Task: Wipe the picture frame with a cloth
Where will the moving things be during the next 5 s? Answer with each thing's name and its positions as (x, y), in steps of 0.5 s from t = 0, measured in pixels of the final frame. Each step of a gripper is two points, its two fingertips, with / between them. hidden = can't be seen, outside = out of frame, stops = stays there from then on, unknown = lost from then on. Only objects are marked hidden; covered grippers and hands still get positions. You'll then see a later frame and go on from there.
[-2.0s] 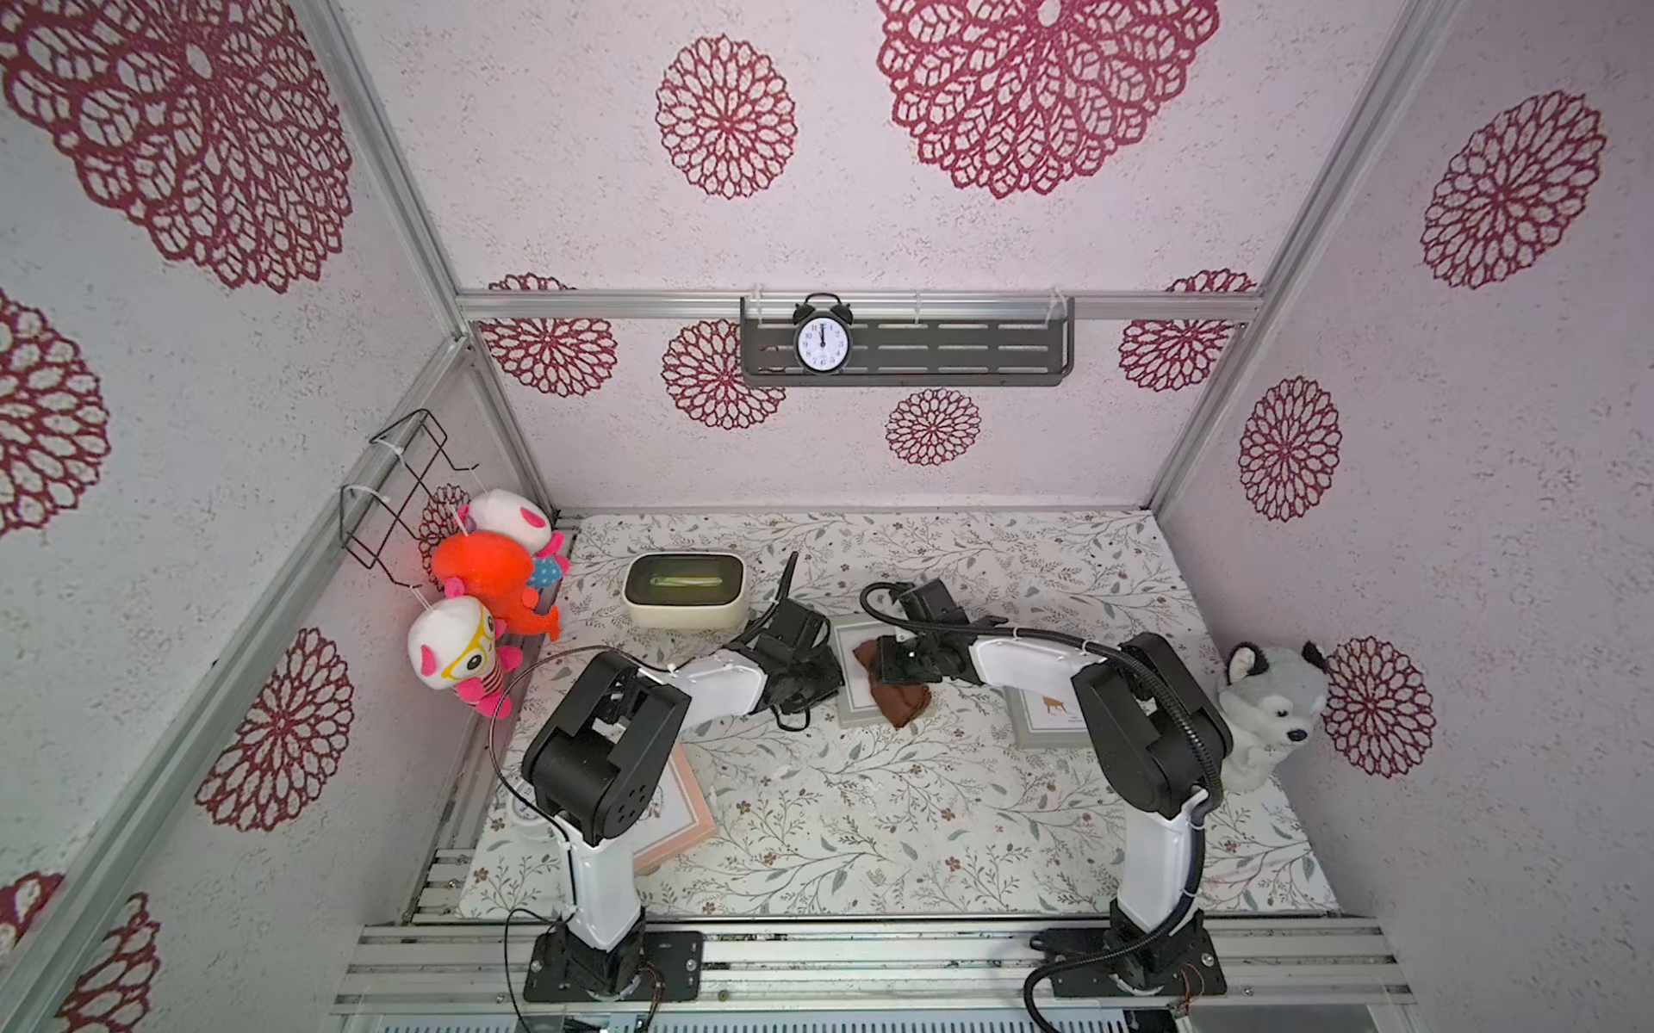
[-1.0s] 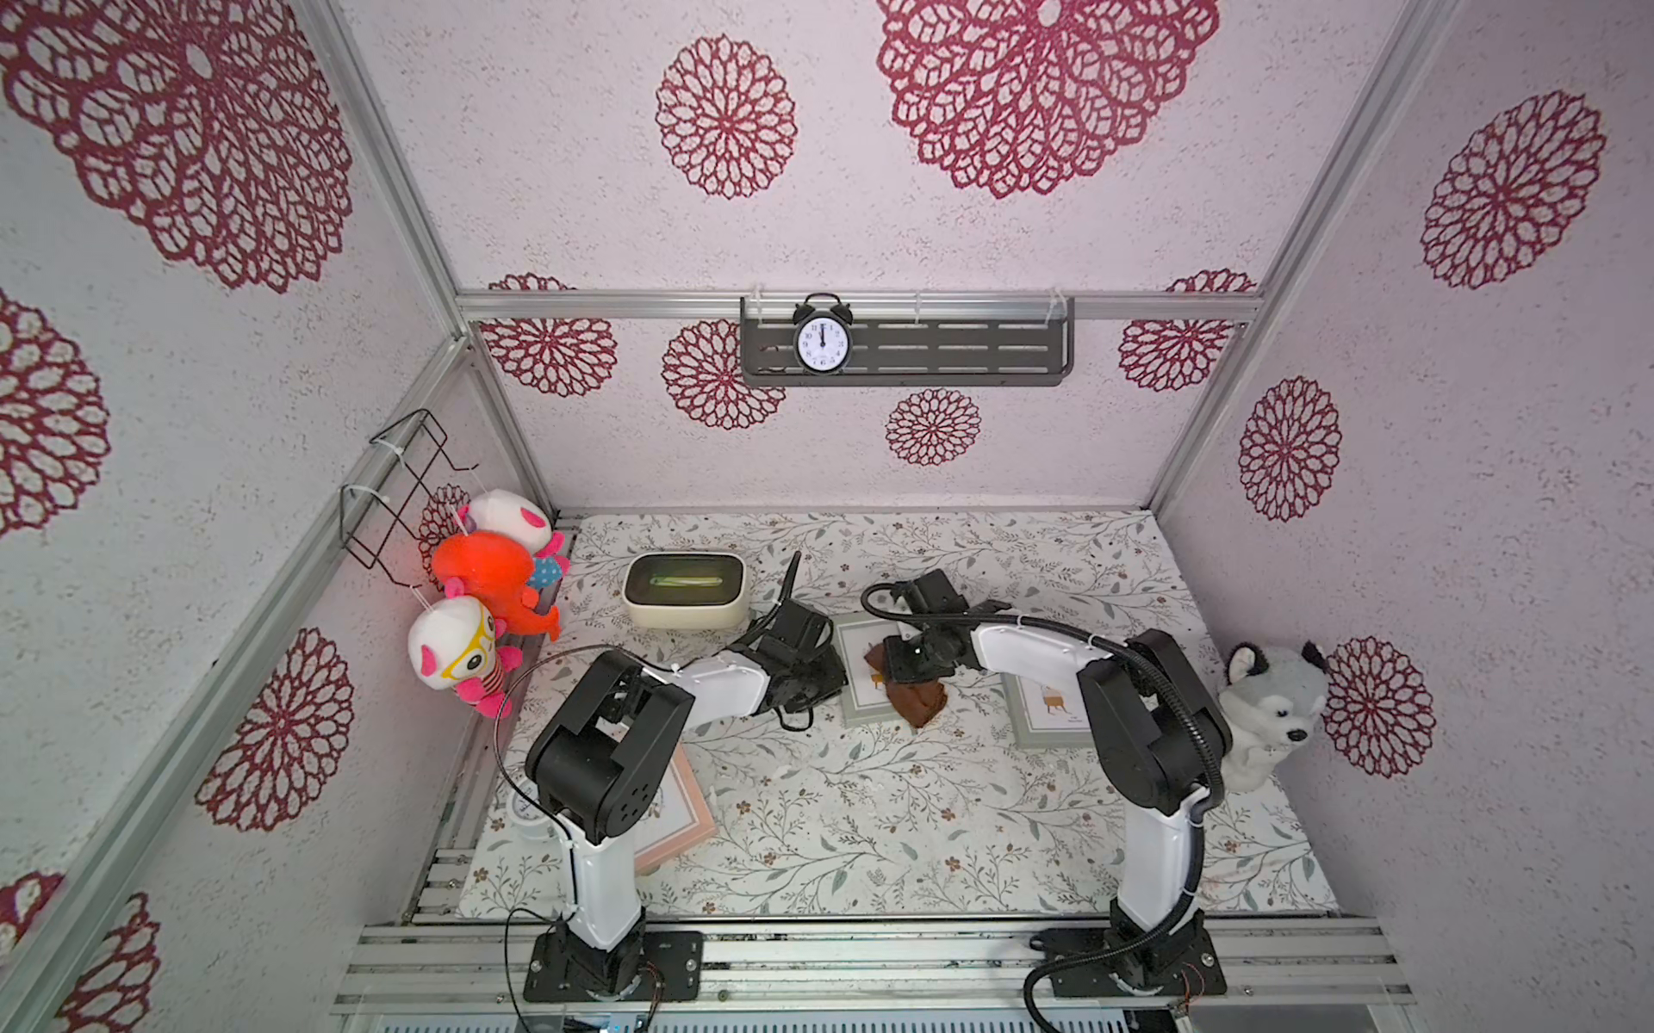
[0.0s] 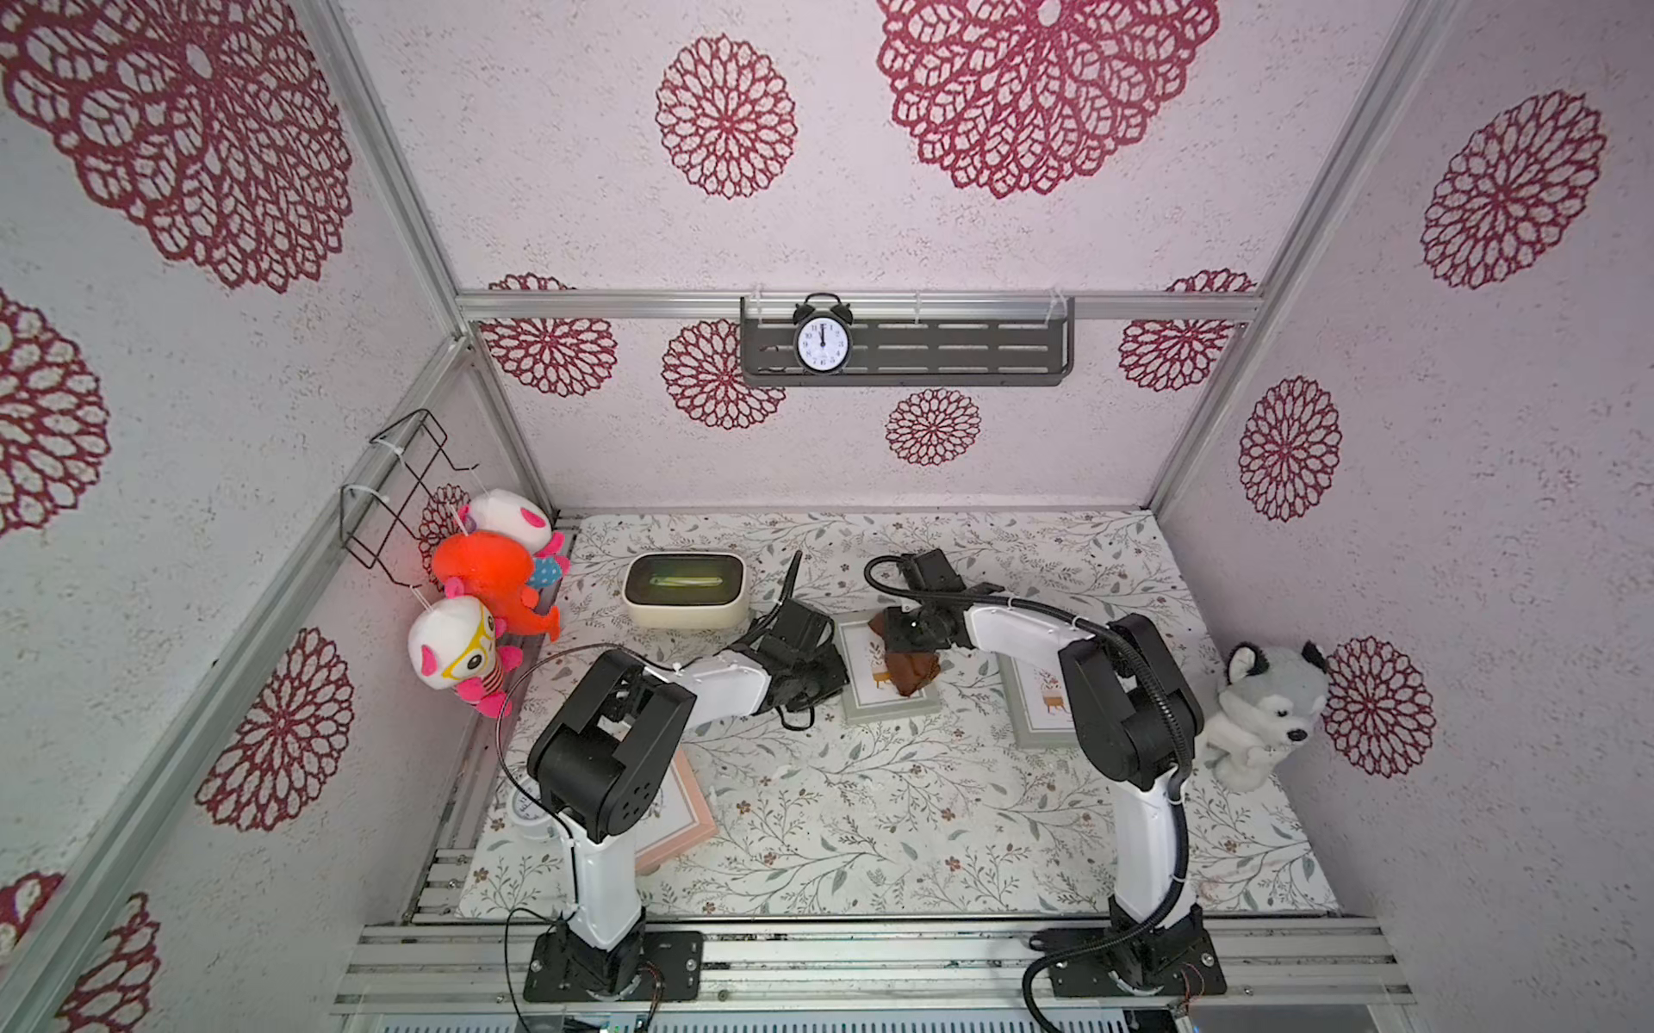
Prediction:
brown cloth: (905, 653) (900, 649) (884, 651) (872, 657) (902, 648) (900, 678) (914, 692) (928, 694) (934, 700) (966, 684) (931, 703)
robot's right gripper: (887, 643)/(891, 643) (885, 639)/(889, 639) (881, 638)/(884, 638) (877, 637)/(881, 637) (888, 637)/(892, 637) (889, 666)/(892, 665) (891, 682)/(894, 682) (896, 686)/(899, 686) (905, 695)/(908, 694) (948, 661)/(951, 661) (911, 690)/(914, 690)

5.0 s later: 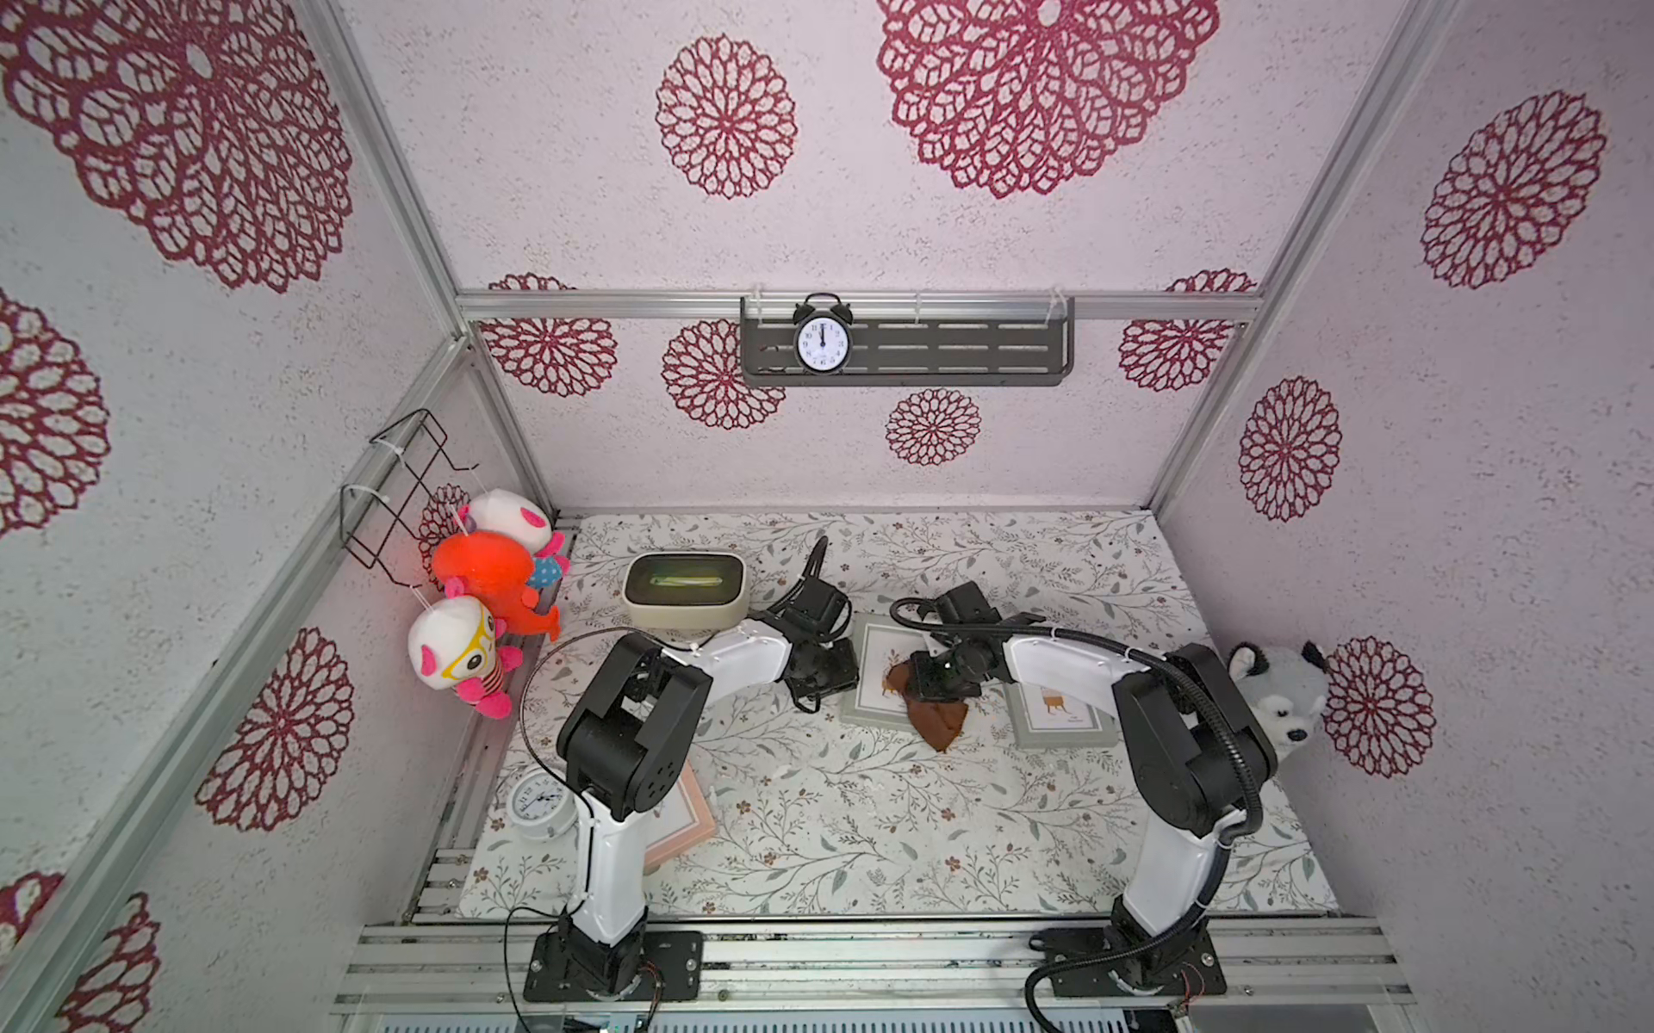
brown cloth: (928, 705) (905, 659) (908, 666) (951, 654) (982, 639) (994, 636) (1004, 642) (981, 641) (894, 678) (874, 684) (877, 684)
grey picture frame: (894, 674) (897, 671) (897, 671) (897, 671) (898, 670) (920, 671) (971, 693) stops
robot's left gripper: (838, 685)/(856, 680) (844, 684)/(853, 681) (844, 682)/(853, 679) (845, 681)/(855, 678) (841, 678)/(865, 672) (868, 665)/(878, 662) (929, 698)/(939, 695) (864, 684)/(909, 674) (681, 748)/(747, 719) (671, 783)/(722, 752) (681, 780)/(720, 757)
robot's right gripper: (909, 692)/(913, 692) (885, 647)/(888, 647) (881, 663)/(885, 663) (886, 672)/(890, 672) (984, 600)/(988, 601) (982, 613)/(986, 614) (995, 618)/(998, 619) (974, 616)/(978, 617) (872, 654)/(875, 654) (859, 663)/(863, 663) (860, 663)/(863, 663)

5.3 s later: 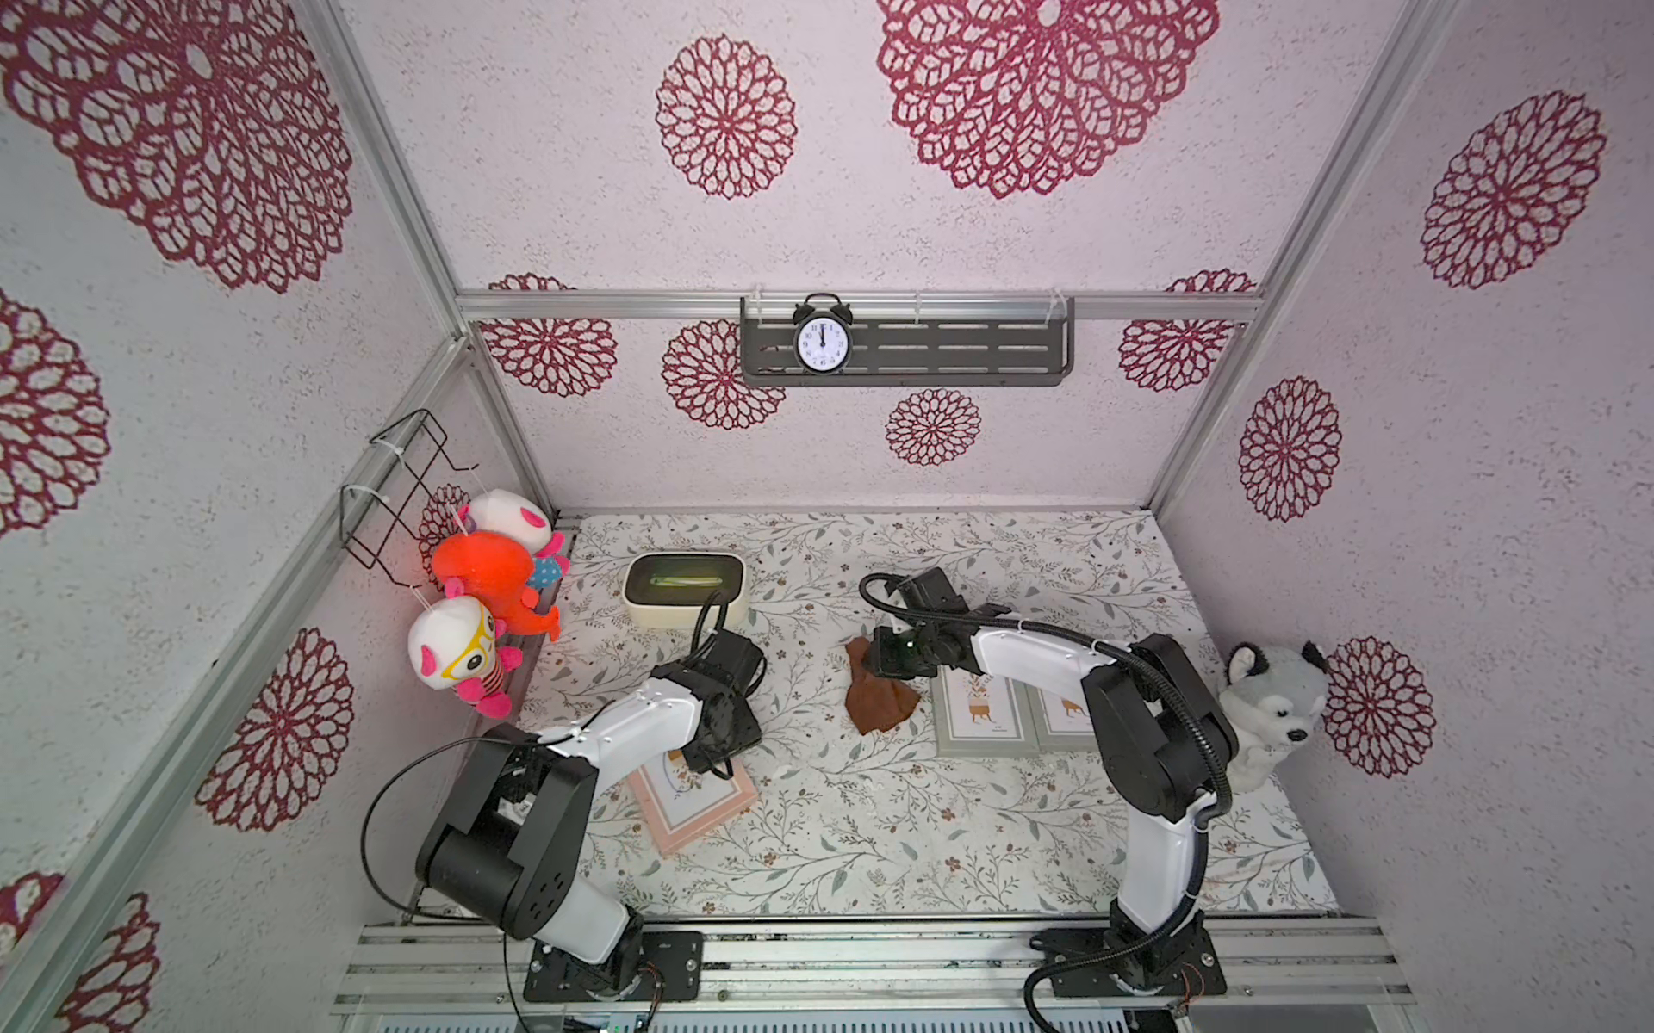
brown cloth: (879, 684) (902, 687) (860, 712) (843, 720) (845, 718) (845, 718) (838, 702) (830, 681) (835, 682) (856, 707) (856, 692)
pink picture frame: (687, 782) (772, 738) (784, 725) (783, 721) (785, 718) stops
robot's left gripper: (718, 755)/(748, 738) (805, 700)/(839, 687) (715, 739)/(744, 721) (728, 746)/(748, 733) (734, 735)/(752, 724) stops
robot's right gripper: (867, 663)/(870, 663) (902, 665)/(905, 665) (832, 689)/(835, 688) (821, 711)/(824, 710) (822, 713)/(825, 712) (822, 713)/(825, 712) (802, 668)/(805, 667) (834, 721)/(837, 720) (832, 695)/(835, 694) (811, 644)/(813, 643) (842, 696)/(845, 696)

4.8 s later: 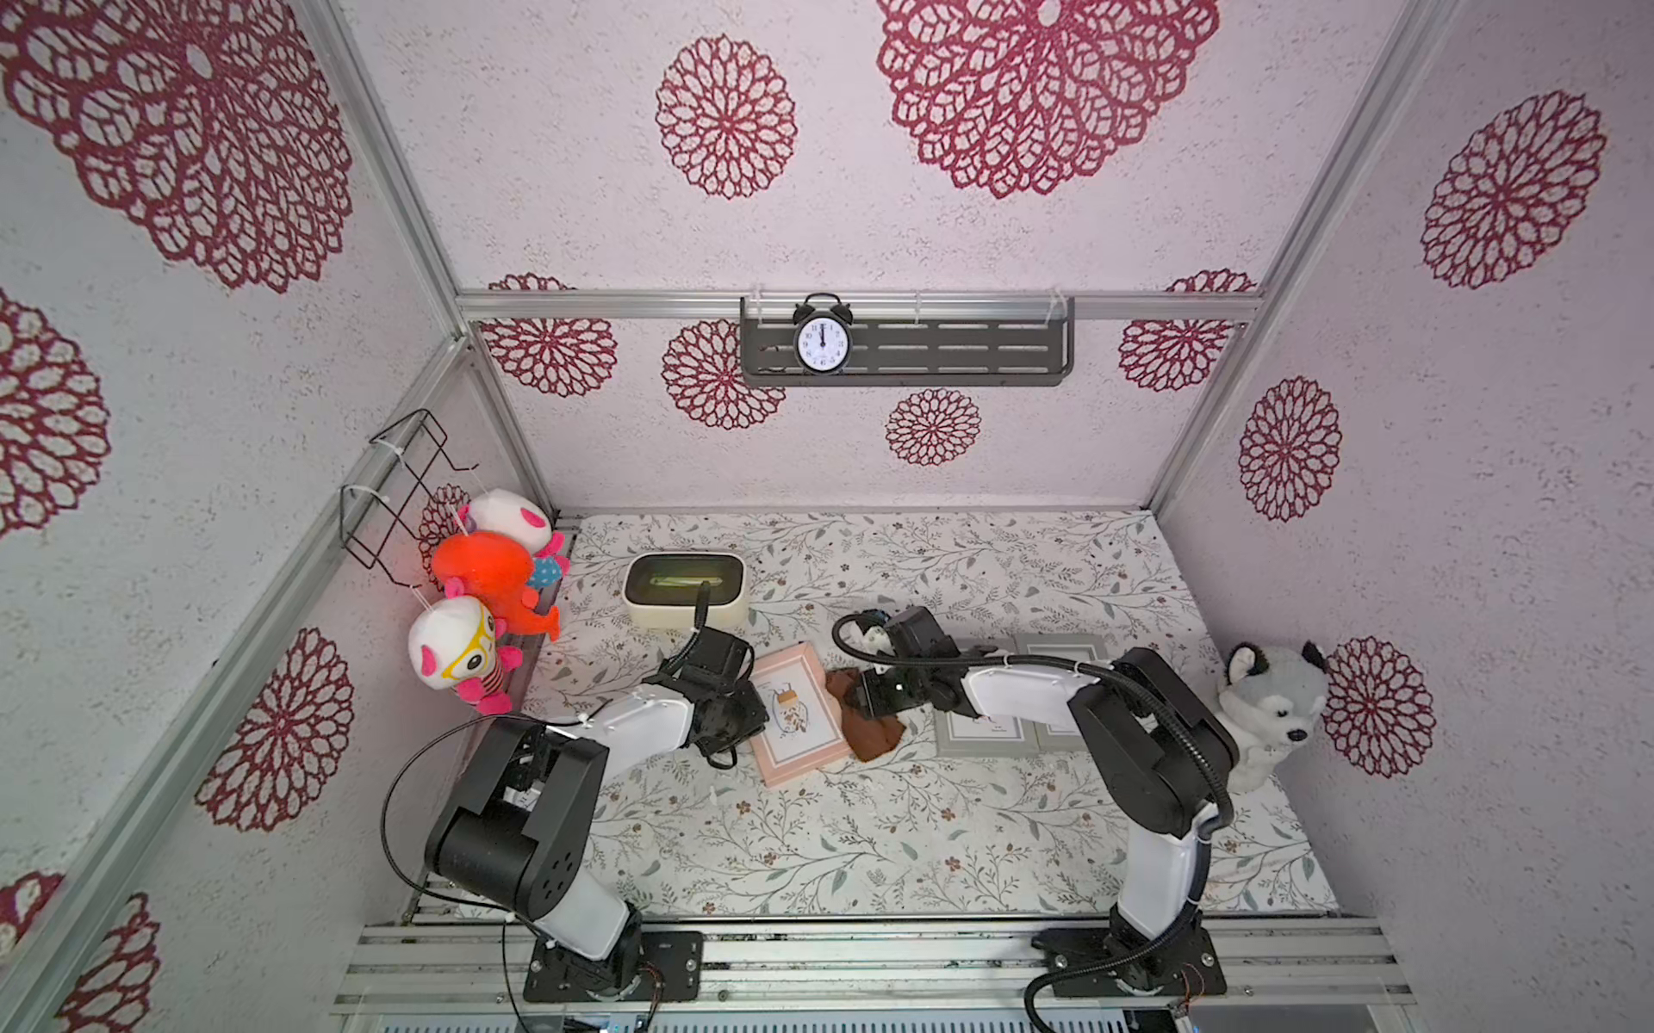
brown cloth: (866, 713) (844, 665) (865, 679) (851, 644) (846, 654) (792, 646) (811, 638) (855, 628) (858, 633) (817, 643) (799, 646)
pink picture frame: (793, 710) (792, 707) (807, 699) (817, 692) (823, 692) stops
robot's left gripper: (745, 732)/(759, 723) (747, 729)/(760, 720) (763, 715)/(777, 709) (772, 710)/(785, 704) stops
robot's right gripper: (847, 703)/(850, 702) (826, 658)/(830, 657) (845, 667)/(848, 667) (832, 633)/(836, 633) (838, 629)/(841, 629) (776, 635)/(779, 635) (796, 625)/(799, 625) (839, 617)/(842, 617) (844, 619)/(847, 619) (806, 627)/(808, 628) (787, 631)/(790, 631)

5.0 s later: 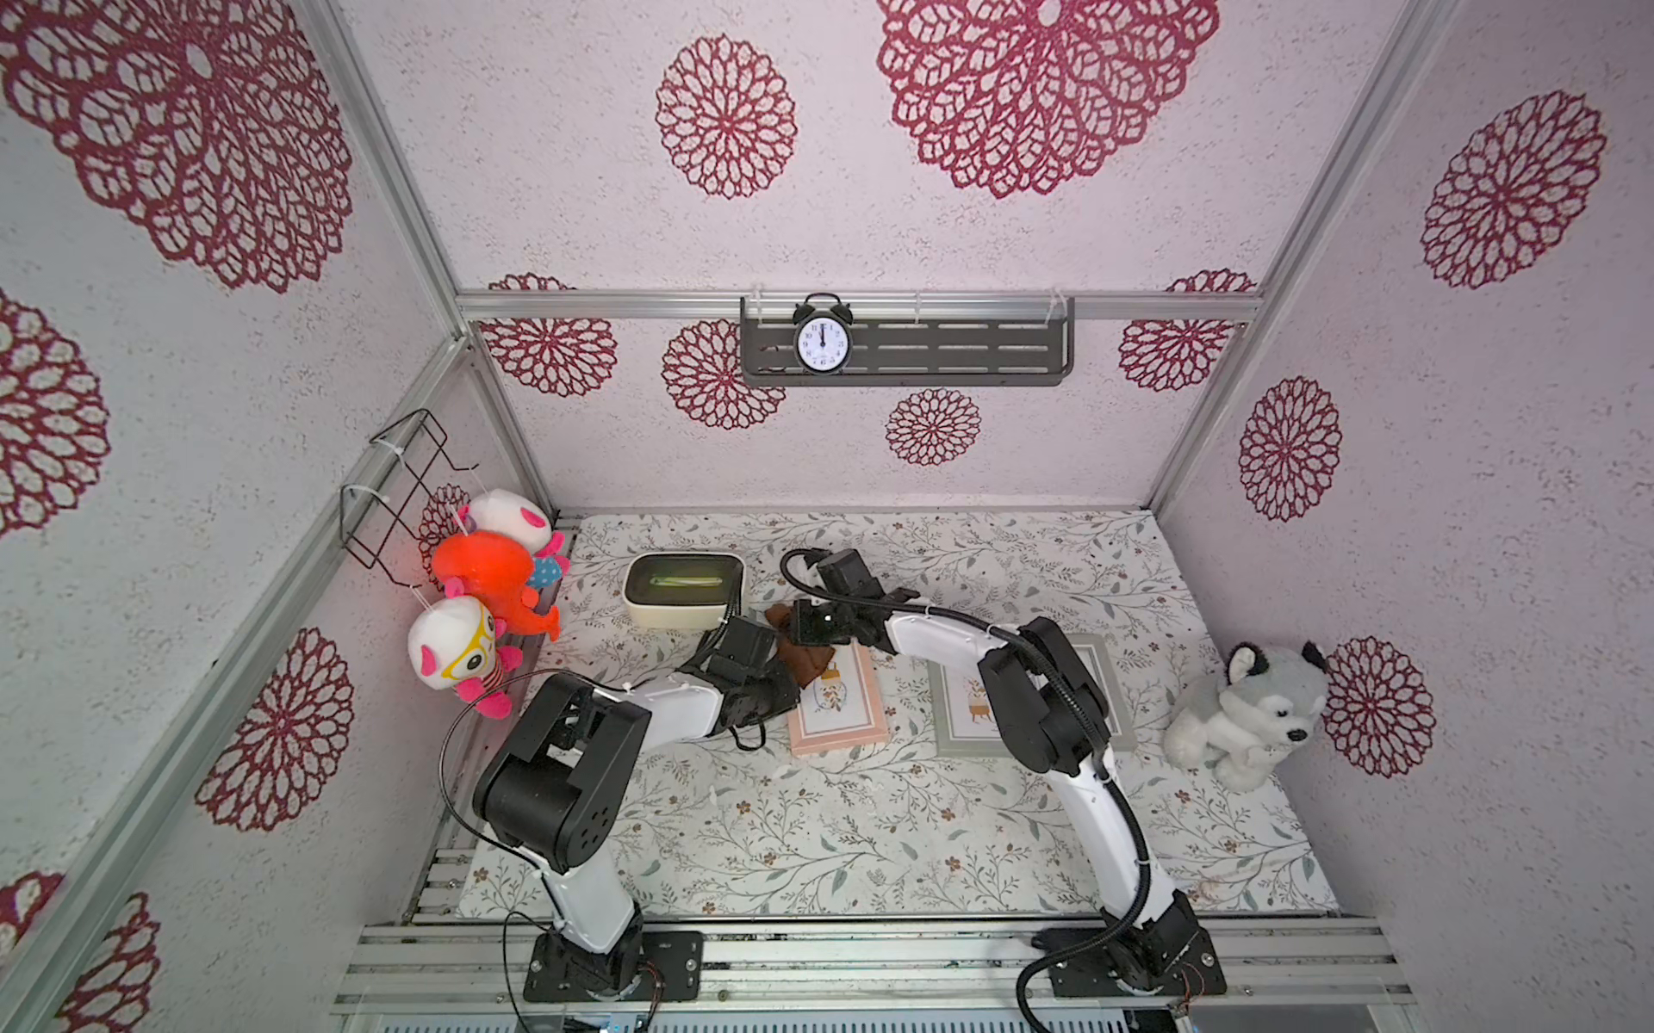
brown cloth: (799, 646) (920, 648) (884, 666) (923, 656) (871, 736) (874, 708) (857, 726) (851, 727) (872, 722) (868, 729) (871, 702)
robot's right gripper: (787, 631)/(790, 631) (908, 632)/(911, 633) (860, 652)/(863, 652) (901, 637)/(905, 637) (850, 718)/(853, 718) (852, 691)/(856, 691) (858, 698)/(861, 697) (847, 706)/(850, 705) stops

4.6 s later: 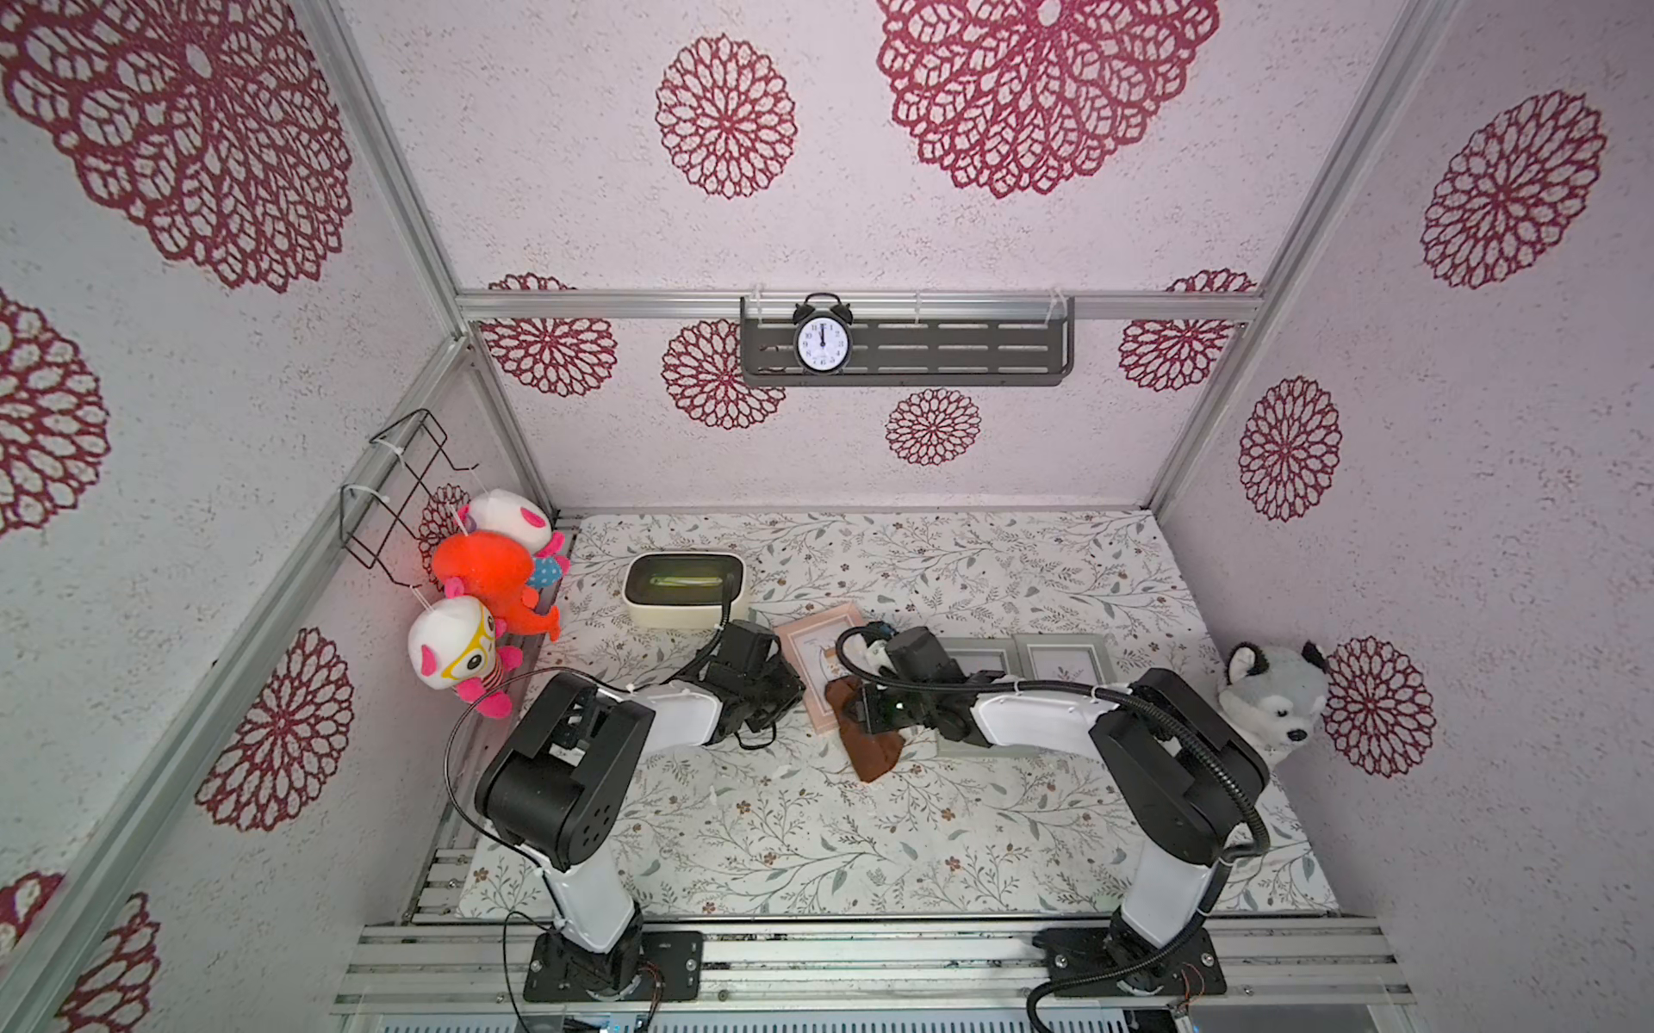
brown cloth: (866, 731) (872, 695) (879, 659) (878, 622) (859, 594) (852, 589) (813, 628) (726, 713) (758, 694) (786, 666) (799, 697)
robot's left gripper: (796, 696)/(801, 691) (796, 695)/(801, 690) (781, 699)/(796, 688) (774, 624)/(817, 590) (825, 603)/(856, 572) (852, 588)/(867, 576) (796, 616)/(799, 614) (724, 695)/(727, 694) (761, 672)/(765, 670) (783, 651)/(787, 651) (797, 678)/(801, 678)
robot's right gripper: (850, 710)/(853, 709) (833, 717)/(836, 717) (918, 659)/(921, 660) (873, 593)/(874, 595) (861, 566)/(861, 569) (857, 561)/(857, 564) (867, 577)/(877, 600) (871, 643)/(896, 650) (860, 645)/(871, 646) stops

